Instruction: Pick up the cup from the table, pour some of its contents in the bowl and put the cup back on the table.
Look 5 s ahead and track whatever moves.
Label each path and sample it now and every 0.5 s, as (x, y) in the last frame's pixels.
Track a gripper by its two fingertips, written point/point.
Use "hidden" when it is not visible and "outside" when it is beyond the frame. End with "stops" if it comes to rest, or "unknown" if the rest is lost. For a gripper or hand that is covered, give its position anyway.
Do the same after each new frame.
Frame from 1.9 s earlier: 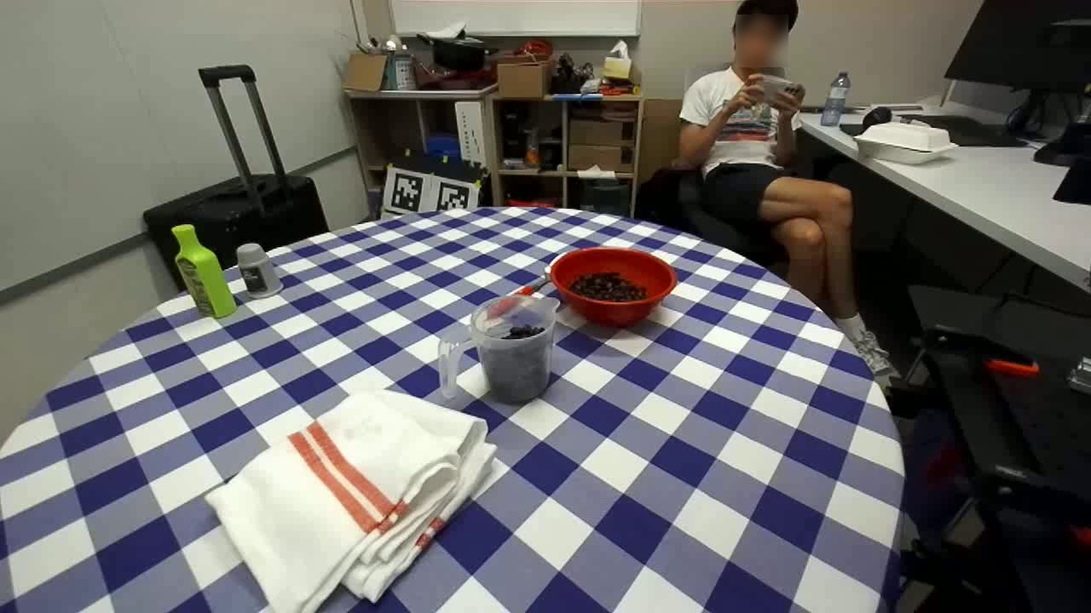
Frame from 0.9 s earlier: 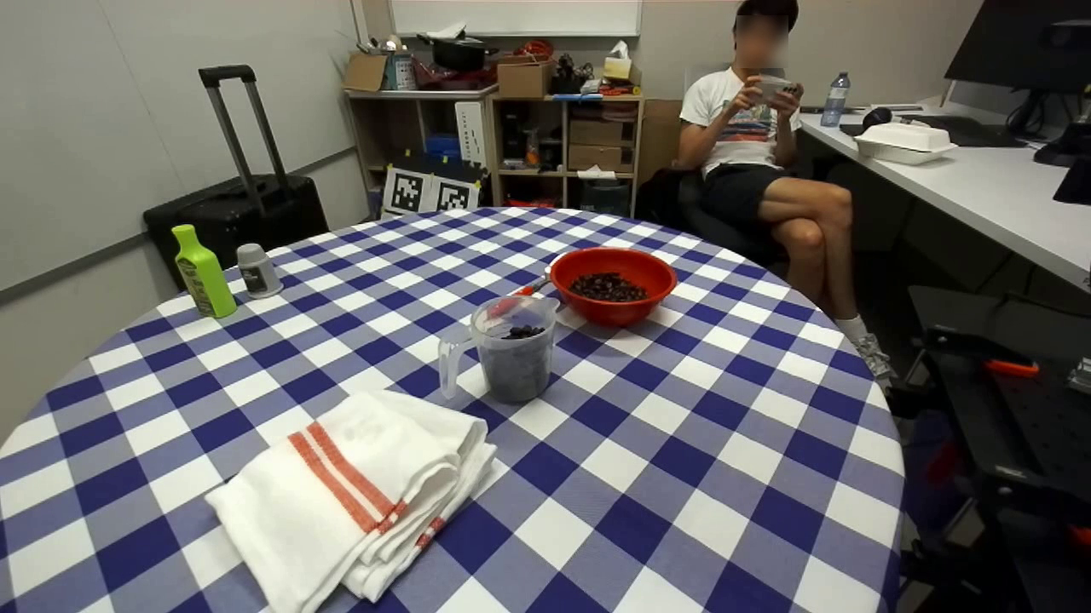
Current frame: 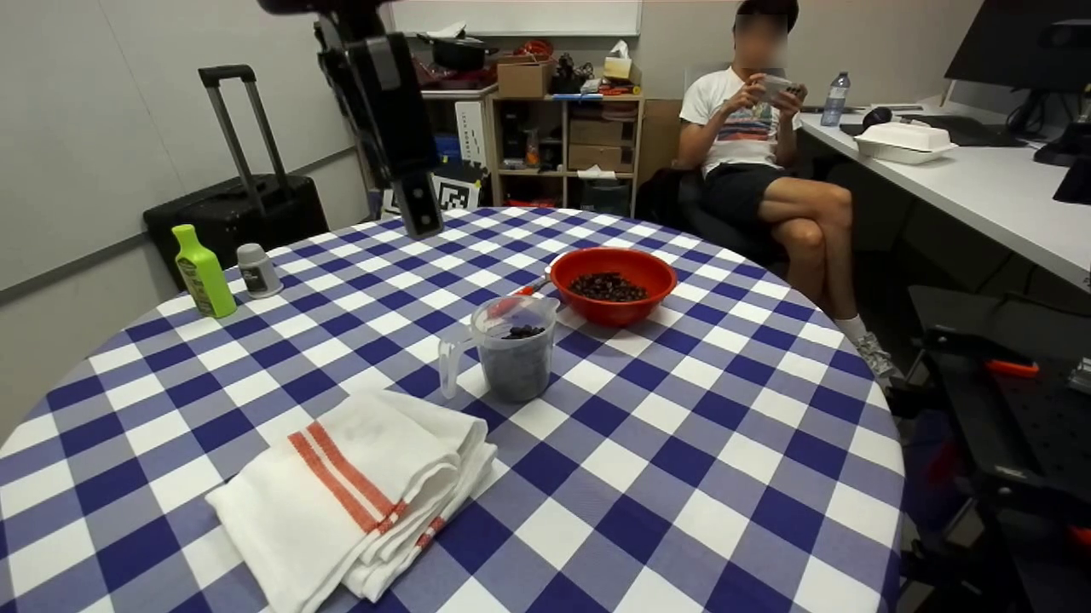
clear plastic measuring cup with dark pieces: (510, 349) (510, 349) (510, 349) (510, 349) (510, 349) (497, 343) (462, 271) (516, 177) (577, 166) (619, 157) (615, 172)
gripper: (392, 185)/(425, 232) (400, 243)/(434, 285) (428, 281)/(463, 320) (440, 305)/(477, 344) (461, 337)/(481, 357) (451, 338)/(464, 349) (406, 233)/(417, 237) (464, 146)/(477, 144) (540, 139)/(558, 132) (580, 136)/(599, 129) (578, 151)/(597, 144)

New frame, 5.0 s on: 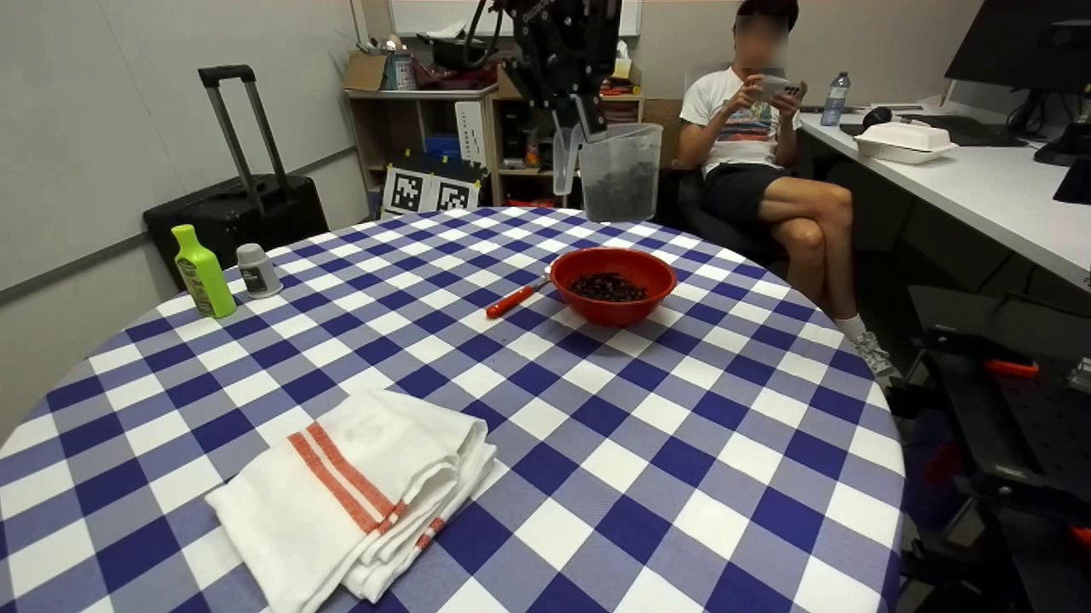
clear plastic measuring cup with dark pieces: (615, 172) (591, 196) (597, 210) (601, 222) (598, 228) (586, 207) (574, 185) (566, 165) (564, 156) (565, 153) (572, 174)
gripper: (578, 151)/(597, 144) (565, 175)/(588, 169) (583, 182)/(606, 176) (589, 193)/(614, 186) (587, 193)/(611, 187) (574, 171)/(599, 167) (571, 147)/(596, 144) (564, 126)/(588, 124) (563, 119)/(588, 116) (564, 113)/(588, 110) (566, 140)/(590, 135)

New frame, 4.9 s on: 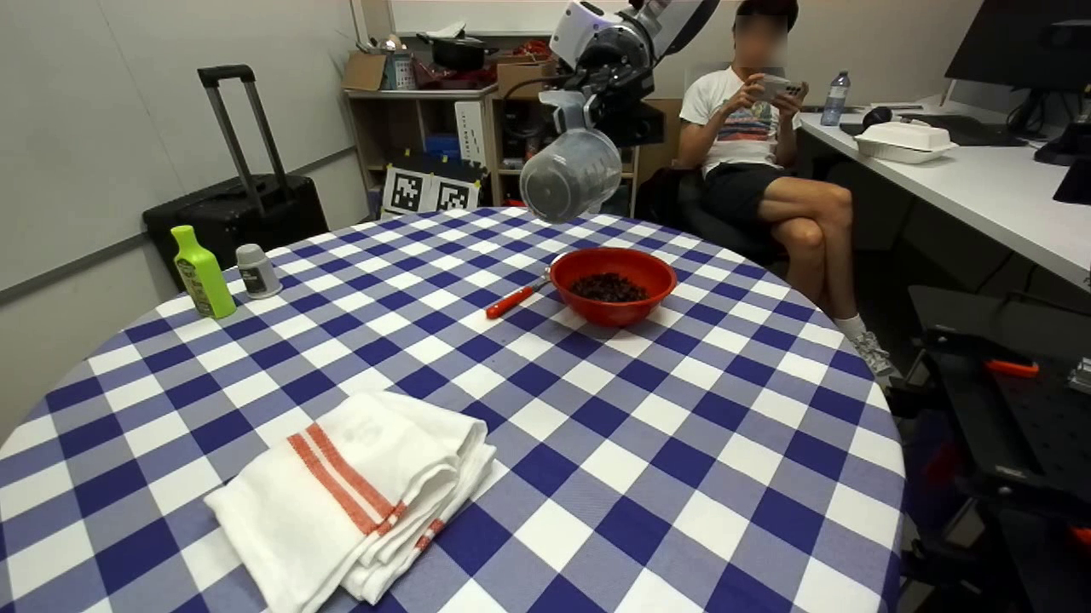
clear plastic measuring cup with dark pieces: (571, 170) (576, 197) (590, 215) (604, 219) (570, 214) (530, 253) (516, 279) (509, 300) (504, 310) (500, 316) (498, 318)
gripper: (566, 132)/(590, 128) (564, 160)/(588, 153) (571, 181)/(593, 173) (579, 196)/(598, 186) (540, 195)/(557, 186) (487, 230)/(499, 228) (469, 281)/(477, 285) (465, 290)/(473, 296) (455, 309)/(465, 316) (445, 304)/(466, 320) (453, 242)/(466, 251)

